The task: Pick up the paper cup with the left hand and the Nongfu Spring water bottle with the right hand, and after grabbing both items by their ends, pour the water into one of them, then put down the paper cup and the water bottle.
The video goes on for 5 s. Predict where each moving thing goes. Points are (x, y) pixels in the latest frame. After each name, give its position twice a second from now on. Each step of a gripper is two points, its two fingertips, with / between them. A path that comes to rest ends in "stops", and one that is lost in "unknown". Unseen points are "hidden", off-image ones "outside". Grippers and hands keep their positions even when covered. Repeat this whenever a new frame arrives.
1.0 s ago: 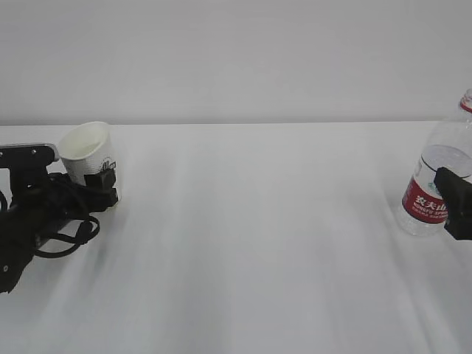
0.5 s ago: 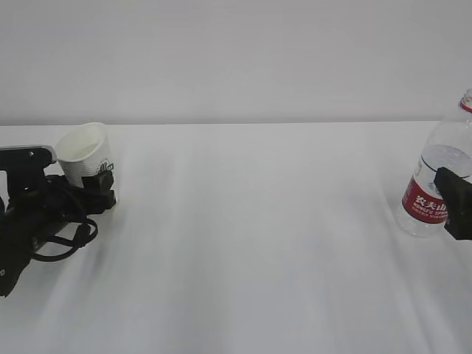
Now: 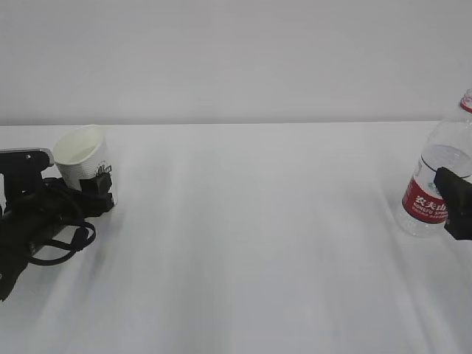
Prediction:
robot's left gripper: (75, 182)/(104, 180) (73, 183)/(106, 181) (68, 187)/(105, 184) (66, 189)/(108, 183) (66, 191)/(108, 186) (61, 202)/(103, 198) (48, 217)/(89, 214) (43, 188)/(81, 185) (38, 160)/(78, 159) (3, 101)/(45, 98) outside/(10, 78)
robot's right gripper: (443, 178)/outside (443, 178)/outside (443, 178)/outside (443, 177)/outside (443, 177)/outside (443, 177)/outside (438, 188)/outside (437, 186)/outside (461, 120)/outside outside outside

